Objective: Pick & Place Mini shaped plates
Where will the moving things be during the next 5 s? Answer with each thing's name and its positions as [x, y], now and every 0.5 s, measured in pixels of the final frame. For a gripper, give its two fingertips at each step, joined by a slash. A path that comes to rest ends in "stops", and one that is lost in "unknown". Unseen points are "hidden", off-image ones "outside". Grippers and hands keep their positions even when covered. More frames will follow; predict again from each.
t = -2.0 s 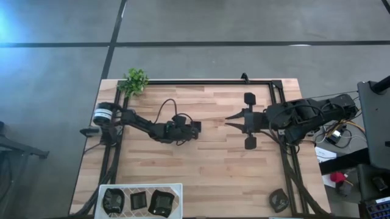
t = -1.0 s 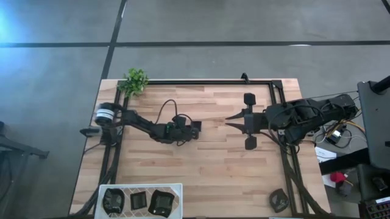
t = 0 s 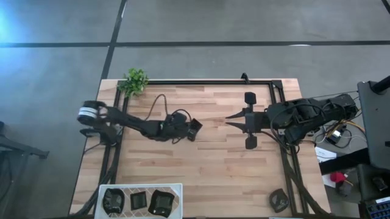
small black square plate: [194, 127] [174, 129] [151, 153] [139, 181] [140, 195] [138, 199] stops
robot's left gripper: [190, 123]/[190, 123] [171, 123]/[171, 123] [151, 146]/[151, 146] [139, 174]/[139, 174] [141, 191]/[141, 191] [138, 193]/[138, 193] [138, 191]/[138, 194] [141, 183]/[141, 185] [150, 144]/[150, 148] [148, 132]/[149, 135] [154, 126]/[155, 129]
robot's right gripper: [226, 122]/[226, 119] [226, 122]/[226, 119] [226, 122]/[226, 119] [226, 123]/[226, 119] [226, 123]/[226, 119] [226, 123]/[226, 119] [225, 122]/[225, 119] [227, 122]/[227, 119] [241, 135]/[242, 133] [254, 154]/[256, 153] [264, 172]/[266, 172]

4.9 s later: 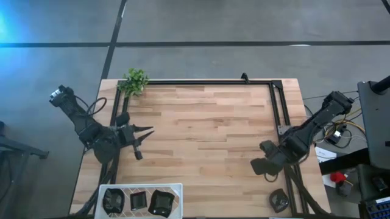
robot's right gripper: [263, 169]/[265, 168] [272, 186]/[274, 185] [272, 203]/[274, 202] [275, 207]/[278, 206] [275, 207]/[278, 206] [272, 202]/[275, 201] [270, 202]/[273, 201] [269, 200]/[272, 199] [269, 198]/[272, 198] [270, 197]/[271, 197] [268, 188]/[268, 188]

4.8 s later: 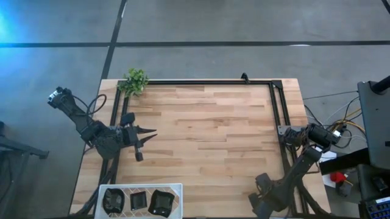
black rounded mini plate: hidden hidden [214, 141] [203, 139] [192, 137] [186, 136] stops
robot's left gripper: [156, 130]/[157, 133] [157, 132]/[157, 136] [157, 135]/[157, 138] [157, 135]/[157, 139] [157, 135]/[157, 138] [157, 135]/[157, 139] [157, 135]/[158, 138] [163, 126]/[164, 129] [171, 126]/[172, 129] [177, 126]/[179, 127] [180, 127]/[181, 128]
robot's right gripper: [270, 195]/[270, 195] [249, 171]/[249, 171] [215, 147]/[215, 147] [195, 136]/[195, 136] [190, 142]/[190, 142] [190, 143]/[190, 143] [190, 145]/[189, 142] [195, 140]/[194, 137] [208, 134]/[207, 131] [213, 134]/[212, 131] [213, 133]/[213, 131]

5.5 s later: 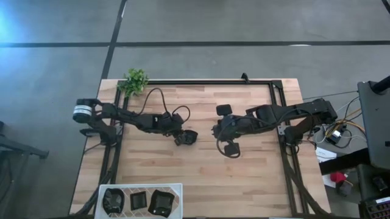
black rounded mini plate: [188, 137] [188, 137] [188, 137] [188, 136] [182, 135] [170, 136] [139, 144] [116, 154] [115, 157] [115, 161] [116, 167]
robot's left gripper: [180, 128]/[182, 129] [182, 129]/[183, 131] [180, 130]/[181, 132] [182, 132]/[183, 133] [183, 132]/[183, 132] [168, 127]/[168, 127] [139, 133]/[139, 133] [124, 146]/[124, 146] [123, 150]/[123, 150] stops

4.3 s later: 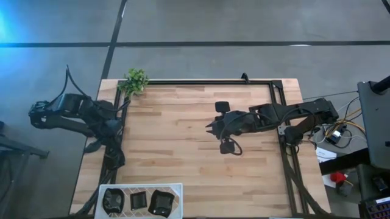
black rounded mini plate: [114, 159] [115, 165] [117, 171] [113, 194] [112, 201] [110, 201] [111, 201] stops
robot's left gripper: [123, 151]/[123, 151] [123, 151]/[123, 151] [123, 159]/[123, 159] [119, 182]/[119, 182] [115, 191]/[115, 191] [113, 192]/[113, 192] [116, 190]/[116, 190] [119, 190]/[119, 190] [118, 190]/[117, 192] [120, 189]/[117, 191] [134, 172]/[133, 173]
robot's right gripper: [207, 131]/[207, 127] [207, 131]/[207, 128] [207, 131]/[207, 128] [207, 131]/[207, 127] [207, 130]/[207, 127] [207, 130]/[207, 127] [207, 130]/[207, 127] [208, 130]/[207, 127] [208, 130]/[207, 127] [208, 130]/[208, 127] [213, 132]/[213, 132]

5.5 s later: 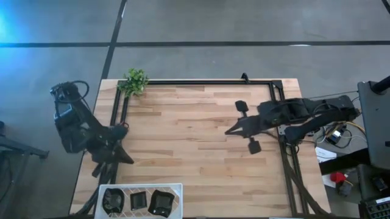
robot's left gripper: [134, 164]/[134, 164] [124, 150]/[124, 150] [120, 138]/[120, 138] [120, 132]/[120, 132] [121, 133]/[121, 133] [128, 137]/[128, 137] [140, 139]/[140, 139] [145, 142]/[145, 142] [146, 134]/[146, 134] [146, 130]/[146, 130] [146, 130]/[146, 130]
robot's right gripper: [225, 134]/[225, 134] [241, 134]/[241, 134] [253, 132]/[253, 132] [264, 129]/[264, 129] [274, 126]/[274, 126] [262, 130]/[262, 130] [250, 133]/[250, 133] stops

